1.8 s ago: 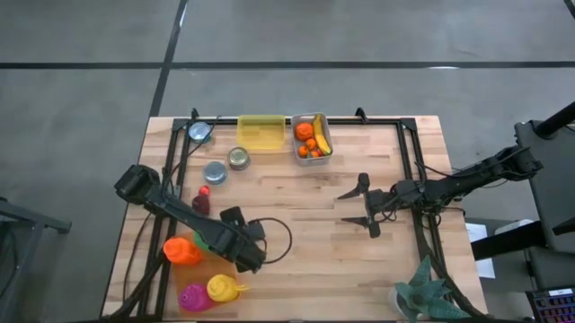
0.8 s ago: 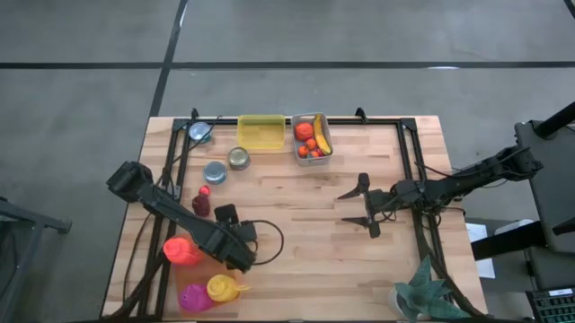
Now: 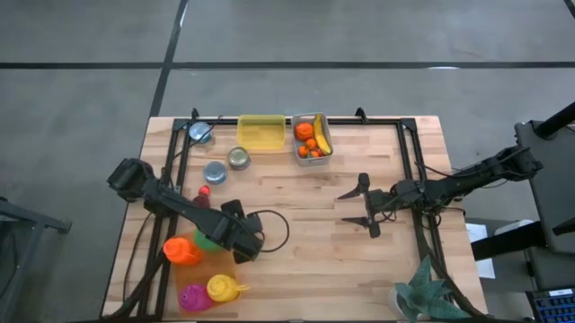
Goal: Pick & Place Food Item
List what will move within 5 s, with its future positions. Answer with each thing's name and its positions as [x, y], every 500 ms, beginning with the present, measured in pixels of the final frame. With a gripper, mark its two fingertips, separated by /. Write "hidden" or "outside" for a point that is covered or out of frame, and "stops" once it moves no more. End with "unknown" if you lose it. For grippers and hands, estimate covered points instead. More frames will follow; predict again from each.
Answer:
green pear: hidden [240, 237] hidden hidden hidden hidden hidden [287, 196] [290, 203] stops
robot's left gripper: [243, 222]/[248, 239] [261, 216]/[265, 234] [248, 221]/[252, 239] [235, 227]/[239, 245] [235, 229]/[238, 246] [253, 220]/[258, 236] [271, 204]/[278, 218] [270, 190]/[281, 201] [275, 198]/[284, 210] [274, 196]/[286, 213] [279, 194]/[287, 214]

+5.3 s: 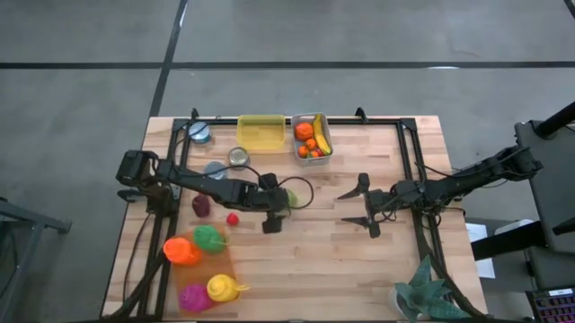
green pear: [287, 200] [287, 201] [287, 199] [287, 200] [287, 201] [288, 199] [293, 191] [306, 164] [309, 126] [310, 119] [311, 120]
robot's left gripper: [283, 193]/[285, 216] [289, 194]/[285, 216] [289, 190]/[285, 212] [289, 190]/[286, 212] [289, 189]/[286, 210] [289, 190]/[286, 208] [292, 188]/[291, 206] [304, 150]/[312, 169] [303, 113]/[314, 128] [308, 110]/[320, 123] [303, 114]/[315, 122]

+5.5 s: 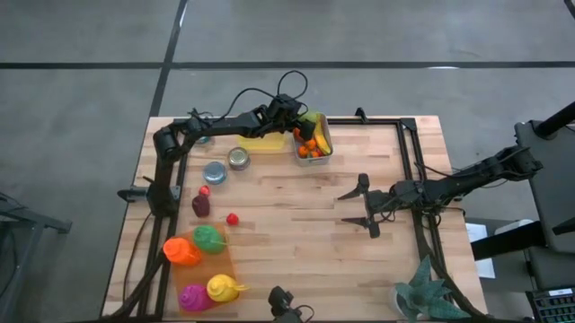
green pear: [311, 120] [312, 124] [318, 136] stops
robot's left gripper: [301, 117]/[315, 125] [301, 117]/[316, 125] [301, 117]/[316, 126] [301, 117]/[316, 126] [301, 117]/[316, 126] [302, 119]/[316, 128] [302, 122]/[316, 133] [314, 129]/[323, 143] [317, 147]/[325, 168] [303, 164]/[311, 184] [277, 178]/[287, 199]

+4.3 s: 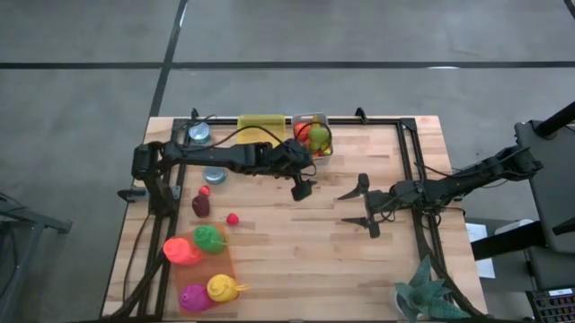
robot's left gripper: [309, 160]/[316, 182] [286, 174]/[295, 195] [262, 185]/[275, 204] [237, 196]/[252, 214] [228, 202]/[239, 223] [226, 205]/[236, 225] [226, 208]/[236, 227] [227, 208]/[236, 228] [235, 210]/[242, 230] [227, 211]/[234, 232] [228, 208]/[235, 229]

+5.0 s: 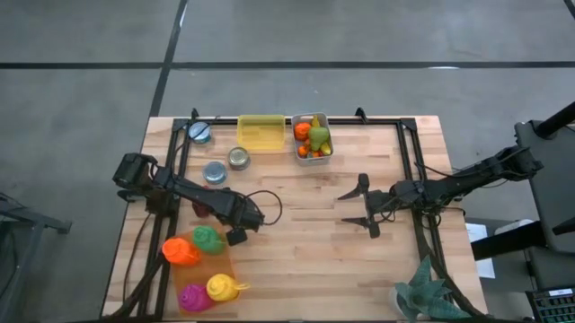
robot's left gripper: [228, 208]/[235, 229] [229, 207]/[235, 227] [229, 207]/[235, 226] [230, 211]/[234, 221] [231, 211]/[234, 222] [242, 207]/[246, 219] [263, 199]/[268, 210] [268, 196]/[272, 208] [268, 187]/[276, 196] [272, 185]/[281, 194] [263, 178]/[280, 190]

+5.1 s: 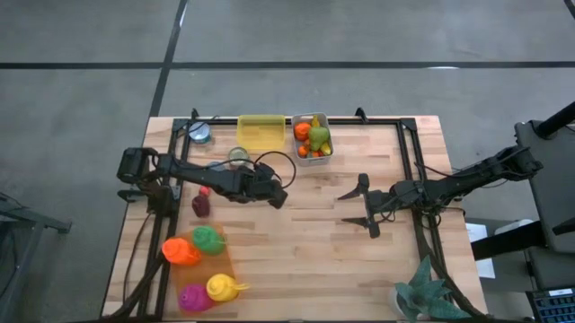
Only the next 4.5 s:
robot's left gripper: [262, 177]/[279, 188] [262, 180]/[280, 190] [262, 182]/[280, 192] [266, 184]/[279, 192] [269, 186]/[276, 190] [269, 186]/[276, 190] [270, 183]/[277, 187] [268, 181]/[280, 188] [269, 174]/[285, 183] [269, 174]/[284, 182]

